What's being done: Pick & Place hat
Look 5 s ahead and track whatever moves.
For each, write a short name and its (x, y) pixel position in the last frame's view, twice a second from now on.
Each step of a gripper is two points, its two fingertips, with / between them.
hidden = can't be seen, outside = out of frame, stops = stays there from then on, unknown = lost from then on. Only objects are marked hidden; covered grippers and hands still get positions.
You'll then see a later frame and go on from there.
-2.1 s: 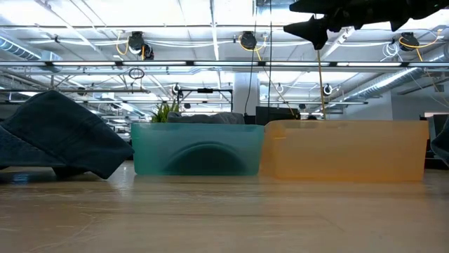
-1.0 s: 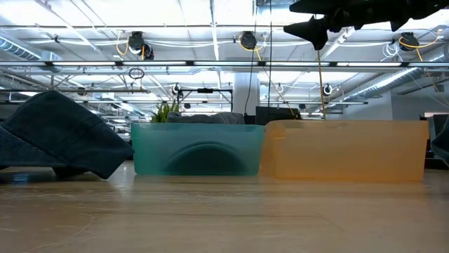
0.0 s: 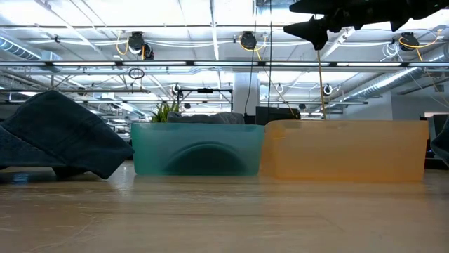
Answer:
dark gray baseball cap: hidden hidden hidden hidden hidden hidden (11, 113) (32, 88) hidden (86, 9) (138, 8)
navy blue denim cap: (59, 137) (59, 137) (59, 137) (59, 137) (58, 136) (55, 134) (72, 131) (80, 134) (56, 138) stops
robot's right gripper: (293, 8)/(288, 27) (293, 9)/(288, 26) (293, 9)/(288, 26) (293, 9)/(288, 26) (293, 9)/(288, 26) (293, 8)/(288, 27) (293, 8)/(288, 27) outside/(287, 19) outside outside outside

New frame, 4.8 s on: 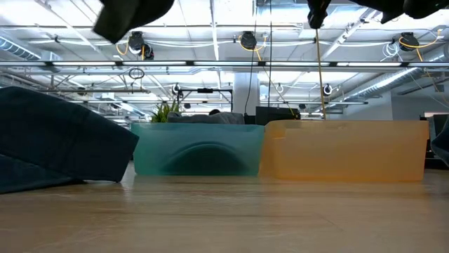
dark gray baseball cap: (132, 10) (146, 6) (193, 30) (213, 22) hidden hidden hidden hidden hidden hidden hidden
robot's left gripper: outside outside (181, 34)/(181, 35) (192, 32)/(192, 32) outside outside outside outside outside outside outside
robot's right gripper: outside outside/(285, 13) outside/(280, 17) outside/(282, 30) outside/(281, 13) outside outside outside outside (307, 10)/(307, 10) (282, 8)/(282, 8)

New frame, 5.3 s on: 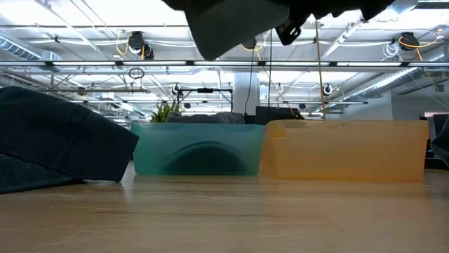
dark gray baseball cap: (230, 15) (230, 13) (229, 12) (221, 19) (189, 8) (149, 1) (170, 11) (172, 12) (172, 12) (171, 12) (177, 12)
robot's right gripper: outside outside outside outside (271, 19)/(268, 26) outside outside outside stops

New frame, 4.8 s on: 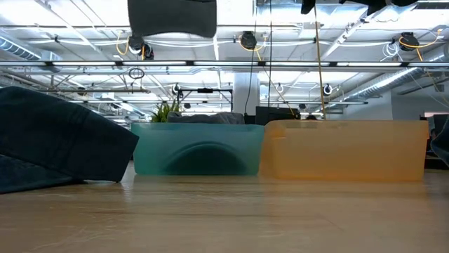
dark gray baseball cap: (172, 11) (185, 14) (194, 27) (204, 50) (206, 71) (205, 91) (200, 110) (197, 118) (197, 117) (197, 119) (197, 123)
robot's left gripper: outside outside outside (214, 3)/(214, 2) (216, 28)/(216, 28) (217, 56)/(218, 55) (205, 93)/(206, 93) (196, 112)/(197, 111) (194, 74)/(201, 64) (195, 88)/(198, 85) (203, 133)/(203, 133)
robot's right gripper: outside outside outside outside outside outside outside outside outside outside/(284, 4) (289, 5)/(284, 12)

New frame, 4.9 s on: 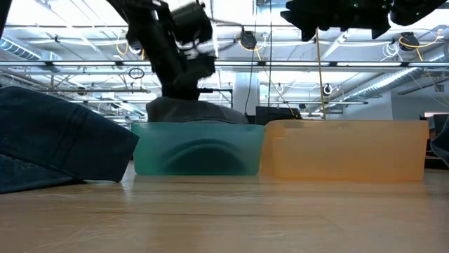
robot's left gripper: (202, 123)/(203, 123) (207, 154)/(207, 154) (208, 97)/(210, 94) (189, 51)/(191, 43) (164, 35)/(162, 19) (156, 9)/outside (138, 19)/(131, 1) stops
robot's right gripper: (289, 5)/(284, 12) (289, 4)/(284, 12) (289, 0)/(285, 8) outside/(285, 9) outside/(286, 5) outside (289, 2)/(285, 8) (302, 17)/(308, 5) (323, 24)/(332, 0) (326, 48)/(331, 25) (343, 66)/(338, 43)

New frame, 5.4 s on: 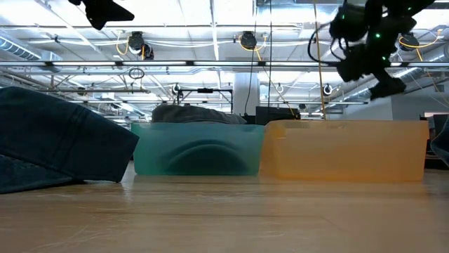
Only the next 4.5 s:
robot's right gripper: (367, 93)/(354, 77) (394, 114)/(375, 106) (383, 113)/(363, 103) (379, 118)/(361, 108) (376, 137)/(358, 122) (371, 141)/(356, 128) (366, 139)/(352, 126) (378, 149)/(359, 136) (372, 146)/(360, 136) (375, 137)/(375, 137)

